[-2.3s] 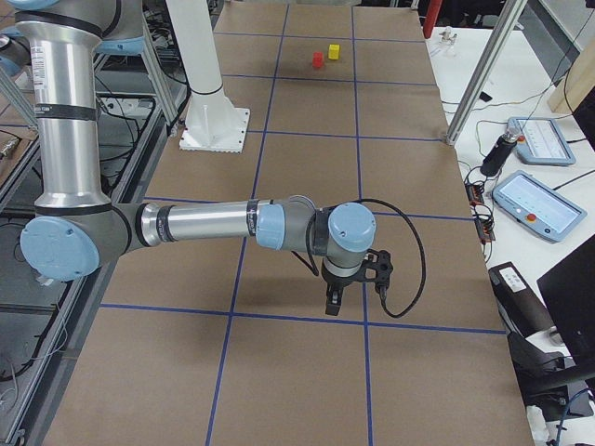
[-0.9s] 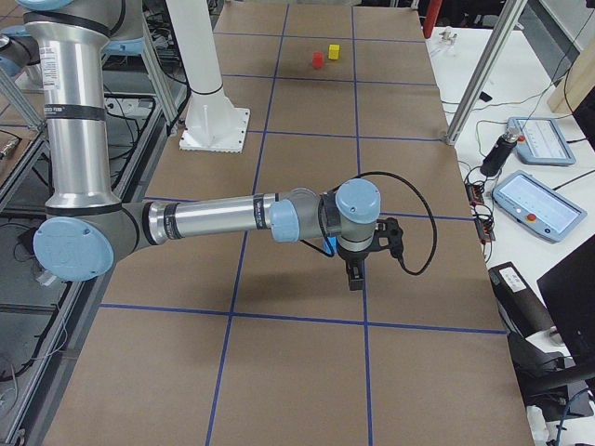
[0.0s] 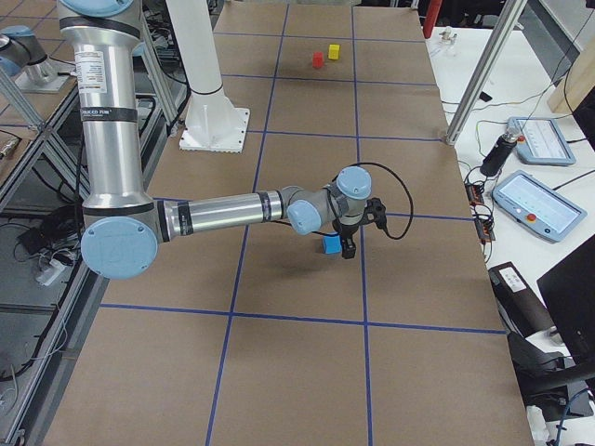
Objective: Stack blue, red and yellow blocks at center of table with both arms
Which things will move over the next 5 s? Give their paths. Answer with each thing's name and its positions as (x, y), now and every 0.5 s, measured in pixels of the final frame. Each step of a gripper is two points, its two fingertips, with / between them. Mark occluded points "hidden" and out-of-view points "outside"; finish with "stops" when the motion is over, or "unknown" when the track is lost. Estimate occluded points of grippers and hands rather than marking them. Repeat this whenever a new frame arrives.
blue block: (332, 243) (332, 243) (332, 243) (332, 243) (343, 224) (352, 202) (347, 169) (342, 135) (338, 128) (335, 130) (332, 132)
robot's right gripper: (339, 229)/(345, 255) (338, 227)/(343, 251) (332, 230)/(337, 253) (330, 234)/(335, 254) (336, 231)/(340, 244) (357, 193)/(361, 205) (360, 144)/(362, 154) (344, 124)/(344, 132) (339, 125)/(339, 134) (336, 127)/(335, 134) (336, 122)/(335, 134)

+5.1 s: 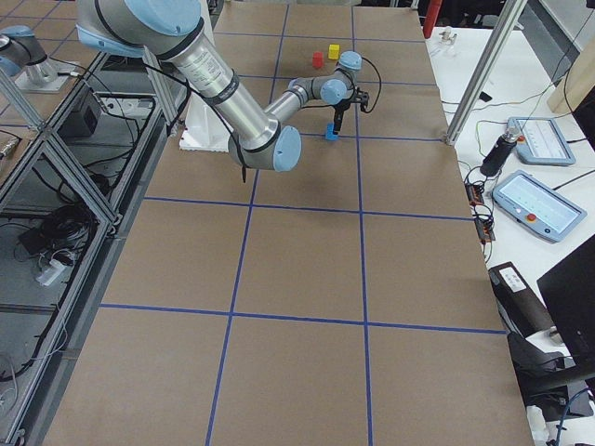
red block: (318, 59) (318, 59) (318, 59) (318, 59) (318, 59) (318, 59) (318, 59) (318, 59) (322, 63) (331, 70) (340, 77)
robot's left gripper: outside outside (341, 10)/(340, 19) (326, 37)/(326, 47) (321, 45)/(321, 55) (319, 48)/(319, 58) (319, 50)/(318, 61) (320, 55)/(319, 61) (321, 56)/(321, 62) (334, 61)/(334, 68) (345, 70)/(345, 78)
robot's right gripper: (337, 120)/(335, 133) (350, 114)/(350, 130) (372, 145)/(375, 163) (383, 167)/(388, 186) (383, 172)/(389, 191) (382, 173)/(388, 192) (382, 174)/(388, 194) (381, 176)/(387, 195) (382, 176)/(387, 196) (386, 185)/(391, 206) (384, 207)/(389, 230)

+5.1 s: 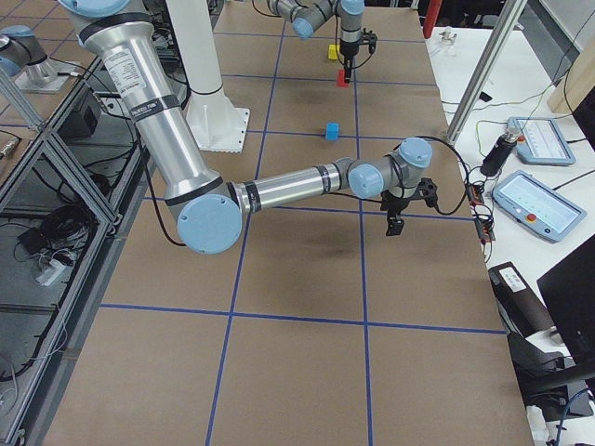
red block: (342, 78) (339, 94) (336, 109) (335, 113) (335, 117) stops
robot's left gripper: (347, 74)/(346, 82) (347, 93)/(347, 101) (339, 105)/(339, 113) (336, 111)/(336, 119) (338, 114)/(337, 122) (338, 115)/(337, 123) (338, 115)/(337, 123) (337, 114)/(336, 124) (338, 111)/(336, 124) (349, 86)/(349, 98) (347, 49)/(344, 59)
robot's right gripper: (383, 211)/(389, 234) (383, 222)/(388, 247) (382, 224)/(387, 249) (382, 225)/(386, 250) (382, 225)/(386, 250) (382, 225)/(386, 250) (382, 225)/(386, 250) (382, 225)/(386, 250) (382, 224)/(387, 249) stops

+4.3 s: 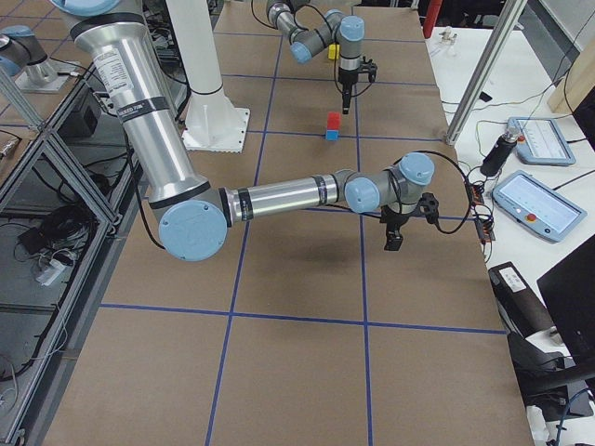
robot's left gripper: (345, 100)/(344, 113) (347, 61)/(346, 72) (344, 38)/(341, 48) (340, 38)/(336, 48) (339, 40)/(335, 50) stops

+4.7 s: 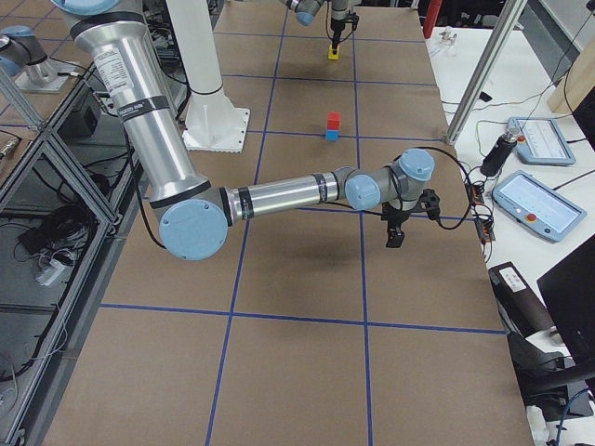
robot's left gripper: (336, 42)/(333, 52) (336, 43)/(333, 53) (335, 44)/(332, 53) (334, 44)/(331, 54) (331, 45)/(329, 54) (331, 46)/(328, 55) (333, 48)/(331, 57) (333, 49)/(330, 56) (330, 46)/(328, 52) (320, 42)/(319, 48) (331, 55)/(331, 62)

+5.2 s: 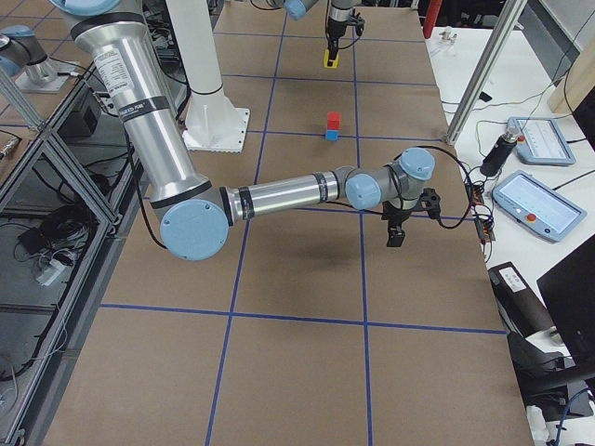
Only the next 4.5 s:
yellow block: (331, 59) (335, 77) (338, 95) (337, 101) (337, 108) stops
robot's left gripper: (328, 58)/(329, 65) (327, 74)/(328, 81) (336, 96)/(336, 104) (337, 104)/(337, 112) (335, 106)/(335, 114) (333, 107)/(333, 115) (333, 103)/(332, 117) (341, 81)/(342, 94) (336, 40)/(333, 51) (344, 6)/(339, 15)
robot's right gripper: (385, 220)/(390, 245) (385, 220)/(390, 244) (385, 220)/(390, 245) (385, 221)/(390, 246) (385, 222)/(390, 247) (385, 222)/(390, 246) (385, 221)/(390, 246) (386, 217)/(391, 242) (388, 220)/(394, 244) (387, 237)/(394, 261)

